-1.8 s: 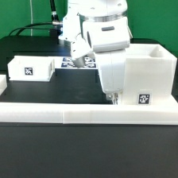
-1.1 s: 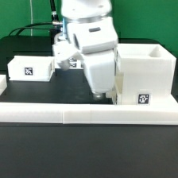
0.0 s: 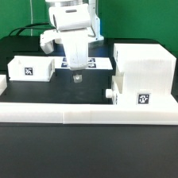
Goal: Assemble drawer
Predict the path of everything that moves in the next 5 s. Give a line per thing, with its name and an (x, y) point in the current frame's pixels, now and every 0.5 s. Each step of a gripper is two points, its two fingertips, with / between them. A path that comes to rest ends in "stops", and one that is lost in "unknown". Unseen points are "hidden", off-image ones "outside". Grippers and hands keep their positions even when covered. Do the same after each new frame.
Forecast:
white drawer with knob: (31, 68) (31, 68) (31, 68) (31, 68) (31, 68) (31, 68) (32, 69) (32, 69) (33, 69) (36, 68) (51, 64)
gripper: (76, 80)/(73, 71) (58, 71)/(64, 63) (49, 70)/(63, 63) (40, 65)/(63, 61) (40, 64)/(66, 61) (39, 62)/(64, 62) (39, 70)/(63, 69) (41, 71)/(61, 71) (50, 71)/(52, 71) (51, 71)/(52, 71) (71, 63)/(73, 63)

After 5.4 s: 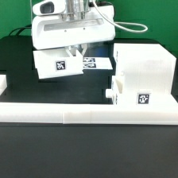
white drawer with knob: (58, 63) (65, 68) (73, 70) (84, 70) (89, 72) (93, 75) (99, 74) (103, 75) (109, 75) (111, 76) (111, 76)
gripper: (75, 62)/(77, 62) (78, 66)/(79, 65) (79, 67)/(80, 66) (79, 67)/(79, 66) (83, 68)/(83, 67) (85, 70)/(85, 69) (89, 71)/(89, 70) (89, 72)/(89, 71) (100, 73)/(100, 72) (101, 73)/(100, 70) (92, 59)/(91, 51)

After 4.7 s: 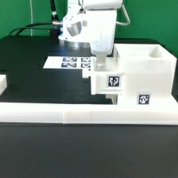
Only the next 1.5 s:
white drawer with knob: (111, 76) (111, 76) (111, 76) (119, 76)
gripper: (101, 68)/(100, 61) (79, 59)/(77, 50) (68, 65)/(67, 55) (80, 70)/(79, 59)

